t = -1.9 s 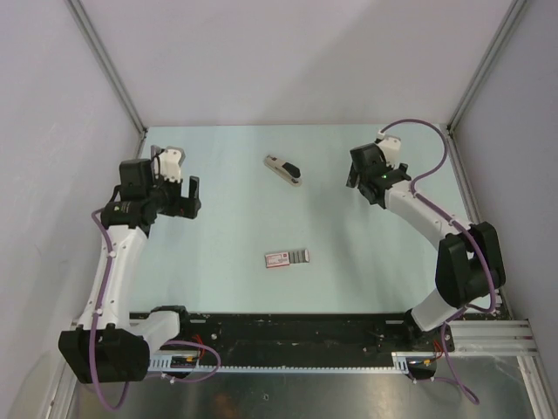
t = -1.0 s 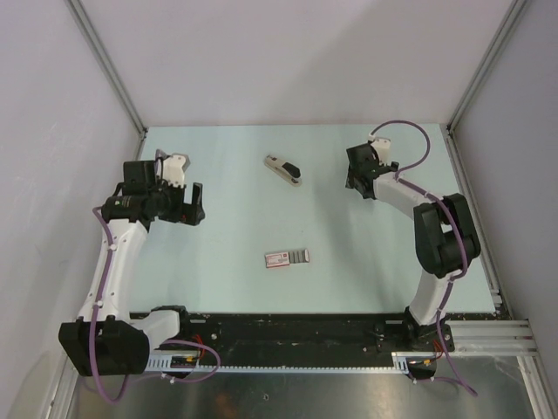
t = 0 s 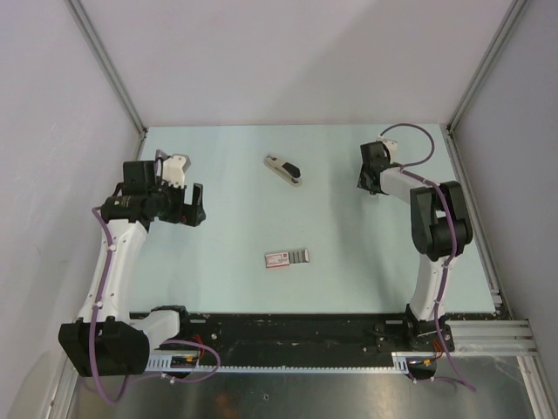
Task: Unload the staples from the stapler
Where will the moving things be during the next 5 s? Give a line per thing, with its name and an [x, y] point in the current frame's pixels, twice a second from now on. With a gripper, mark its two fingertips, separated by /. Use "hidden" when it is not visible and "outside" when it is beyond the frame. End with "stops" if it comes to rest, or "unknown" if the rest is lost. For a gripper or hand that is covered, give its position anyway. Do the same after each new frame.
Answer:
light blue stapler: hidden hidden hidden [224, 200] [220, 202] [214, 204] [211, 206] [211, 210] [216, 221] [221, 229] [229, 224]
robot's left gripper: [175, 210]/[204, 216] [175, 210]/[204, 216] [176, 220]/[203, 226] [189, 223]/[211, 235] [198, 222]/[215, 238] [203, 225]/[214, 236] [206, 229]/[208, 231] [197, 230]/[199, 232] [188, 230]/[189, 232] [194, 230]/[195, 233] [199, 234]/[200, 236]
robot's right gripper: [367, 185]/[381, 189] [352, 192]/[360, 193] [282, 201]/[291, 201] [227, 212]/[234, 213] [214, 221]/[221, 222] [208, 223]/[215, 224] [207, 224]/[214, 225] [210, 229]/[216, 230] [214, 240]/[220, 239] [225, 255]/[230, 253] [229, 259]/[235, 257]

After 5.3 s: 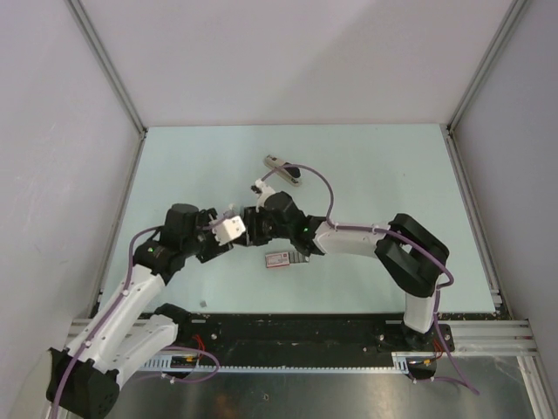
light blue stapler: [234, 215] hidden hidden hidden hidden [211, 237] stops
red and white staple box: [287, 258] [287, 258] [287, 258] [287, 258] [287, 258] [287, 258] [287, 258] [288, 258] [301, 258] [310, 258] [310, 258]
robot's left gripper: [208, 225]/[218, 245] [191, 185]/[218, 201] [174, 178]/[203, 184] [168, 186]/[197, 184] [166, 189]/[195, 187] [165, 190]/[194, 187] [163, 189]/[193, 187] [163, 189]/[193, 187] [163, 189]/[193, 187] [164, 195]/[194, 194] [171, 206]/[200, 207]
robot's right gripper: [231, 241]/[238, 240] [228, 243]/[236, 241] [222, 260]/[229, 255] [219, 261]/[235, 250] [233, 262]/[250, 252] [253, 262]/[266, 256] [252, 256]/[265, 248] [266, 256]/[276, 249] [285, 254]/[293, 249] [281, 222]/[300, 215] [275, 165]/[295, 157]

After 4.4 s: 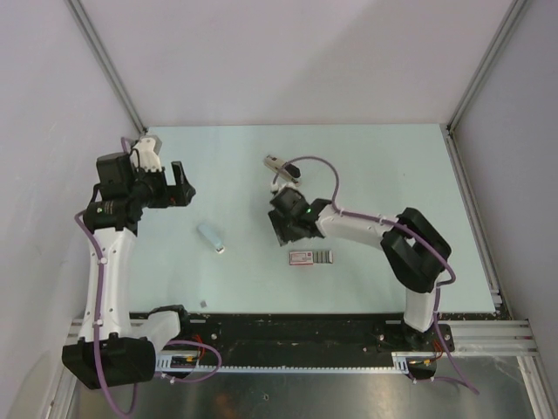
beige and black stapler: [283, 169] [283, 169] [283, 169] [283, 171] [278, 182] [269, 197] [261, 204] [261, 203] [257, 200] [256, 199] [261, 197]
robot's left gripper: [163, 191]/[193, 190] [171, 206]/[200, 207] [175, 206]/[203, 208] [178, 206]/[206, 208] [204, 209]/[230, 216] [233, 208]/[253, 215] [250, 219]/[264, 224] [253, 221]/[264, 226] [248, 220]/[261, 226] [252, 222]/[255, 223] [252, 225]/[253, 225]
robot's right gripper: [283, 238]/[300, 231] [272, 162]/[293, 154] [286, 169]/[304, 160] [289, 173]/[295, 170] [280, 187]/[287, 186] [269, 200]/[277, 201] [261, 205]/[268, 206] [264, 205]/[270, 208] [257, 202]/[262, 206] [255, 202]/[261, 206] [258, 208]/[264, 212]

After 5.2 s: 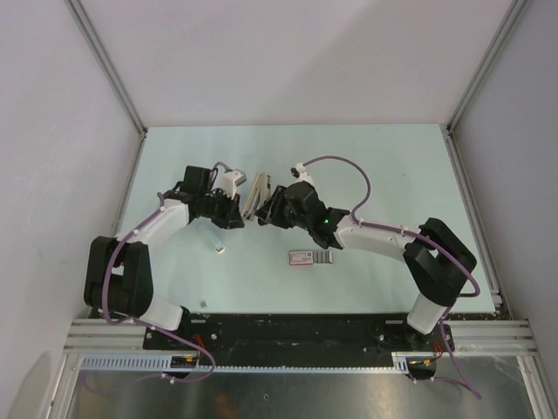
beige and black stapler: [258, 197] [260, 204] [273, 222] [280, 263] [276, 246] [272, 227] [269, 208] [267, 204] [265, 200] [264, 198] [264, 204]
robot's left gripper: [243, 224]/[244, 224] [238, 222]/[238, 223] [239, 222]/[240, 223] [237, 217]/[237, 217] [237, 191]/[248, 204] [236, 204]/[257, 217] [251, 226]/[265, 234] [256, 235]/[268, 242] [256, 234]/[264, 241] [256, 234]/[258, 236] [238, 221]/[240, 224]
robot's right gripper: [257, 214]/[264, 216] [261, 231]/[268, 230] [277, 251]/[284, 249] [288, 262]/[294, 259] [288, 257]/[295, 255] [274, 219]/[281, 219] [272, 208]/[280, 210] [270, 207]/[277, 208] [267, 205]/[274, 207] [267, 207]/[274, 209] [266, 223]/[272, 223]

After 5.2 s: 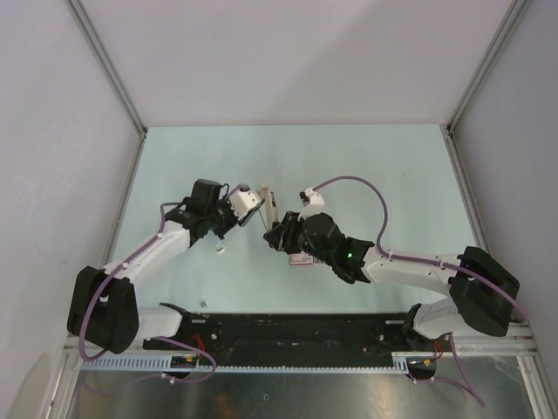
beige and black stapler: [264, 208] [269, 218] [269, 225] [269, 232] [274, 224] [274, 215] [271, 219] hidden [269, 203] stops
robot's left gripper: [233, 222]/[234, 224] [231, 219]/[232, 221] [226, 218]/[227, 220] [223, 217]/[223, 219] [233, 218]/[233, 218] [235, 180]/[235, 180] [202, 179]/[210, 184] [202, 195]/[211, 200] [200, 203]/[210, 209] [182, 203]/[210, 216] [177, 208]/[206, 221]
robot's right gripper: [266, 235]/[273, 235] [276, 247]/[283, 245] [285, 255]/[291, 253] [289, 262]/[295, 259] [292, 245]/[298, 244] [285, 233]/[292, 232] [267, 213]/[274, 212] [261, 196]/[268, 194] [267, 208]/[280, 203] [274, 211]/[296, 206] [292, 241]/[309, 234]

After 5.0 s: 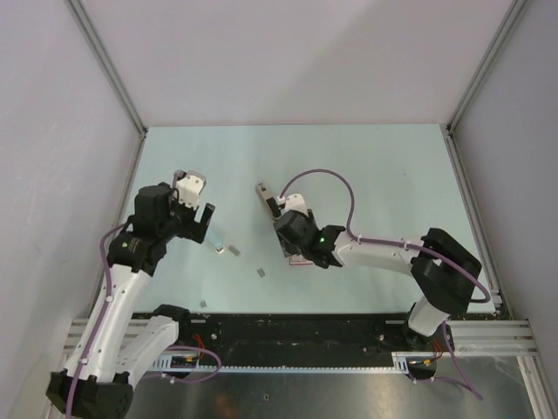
robot's left gripper: [177, 208]/[206, 222] [162, 209]/[193, 218] [160, 207]/[191, 215] [160, 206]/[191, 215] [158, 201]/[189, 210] [155, 200]/[187, 211] [158, 204]/[189, 215] stops
robot's right gripper: [288, 242]/[305, 235] [242, 244]/[255, 233] [226, 252]/[237, 239] [232, 255]/[240, 245] [236, 249]/[237, 248] [256, 238]/[258, 237] [302, 240]/[304, 240] [315, 252]/[317, 252] [315, 255]/[317, 255] stops

